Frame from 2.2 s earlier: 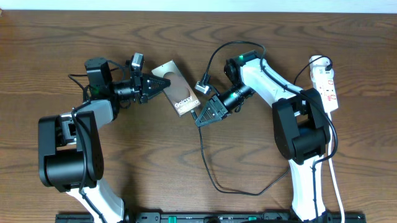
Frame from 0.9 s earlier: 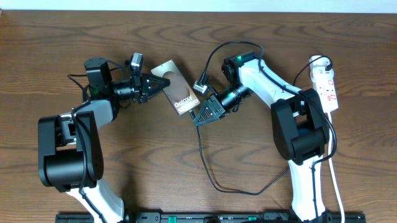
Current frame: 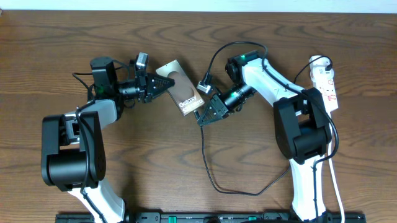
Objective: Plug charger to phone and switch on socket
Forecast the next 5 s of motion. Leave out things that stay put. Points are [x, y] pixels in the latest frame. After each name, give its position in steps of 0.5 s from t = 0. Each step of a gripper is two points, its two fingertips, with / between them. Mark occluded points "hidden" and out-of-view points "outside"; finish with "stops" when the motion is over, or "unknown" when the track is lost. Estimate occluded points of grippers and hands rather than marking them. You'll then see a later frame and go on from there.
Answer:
Galaxy smartphone: [180, 87] [182, 89] [183, 93] [184, 97] [180, 96] [180, 92] [180, 96] [179, 102] [177, 105] stops
robot's left gripper: [174, 83]/[174, 83] [176, 84]/[176, 83] [177, 88]/[177, 88] [179, 93]/[179, 93] [176, 93]/[176, 93] [172, 87]/[172, 86] [173, 94]/[173, 93] [170, 102]/[176, 90] [145, 113]/[154, 96] [123, 93]/[142, 78] [123, 93]/[141, 78]
robot's right gripper: [199, 123]/[199, 123] [201, 123]/[201, 123] [204, 127]/[204, 127] [206, 129]/[206, 129] [207, 125]/[214, 126] [211, 98]/[219, 94] [209, 91]/[222, 90] [210, 91]/[223, 90] [230, 77]/[252, 76] [296, 67]/[324, 78] [327, 77]/[354, 94]

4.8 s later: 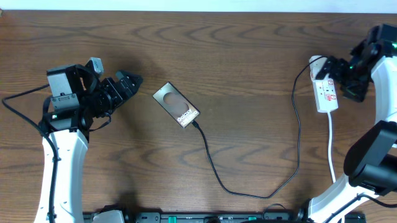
robot's left gripper: [123, 93]/[141, 78] [123, 93]/[141, 78] [121, 93]/[140, 78] [121, 93]/[140, 78] [121, 93]/[140, 78] [121, 93]/[140, 78] [121, 93]/[140, 78] [121, 93]/[140, 78] [121, 93]/[140, 78] [119, 98]/[139, 82] [120, 107]/[140, 90]
robot's right gripper: [317, 76]/[343, 93] [331, 84]/[358, 101] [338, 82]/[362, 100] [335, 80]/[358, 98] [336, 77]/[359, 96] [333, 80]/[356, 98] [333, 80]/[355, 99] [332, 81]/[353, 100] [327, 84]/[347, 103] [319, 86]/[342, 105] [336, 79]/[358, 93]

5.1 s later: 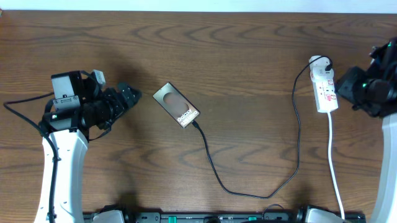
robot's left gripper: [120, 109]/[140, 92] [129, 117]/[129, 117] [131, 132]/[144, 133] [121, 131]/[154, 134] [105, 129]/[142, 134] [105, 122]/[141, 130] [113, 124]/[146, 130] stops
robot's right gripper: [338, 83]/[350, 90] [299, 95]/[299, 95] [271, 118]/[288, 118] [263, 123]/[296, 123] [263, 123]/[296, 124] [263, 123]/[296, 124] [263, 124]/[296, 124] [263, 124]/[295, 124] [267, 122]/[301, 122] [283, 112]/[317, 114] [288, 125]/[320, 128]

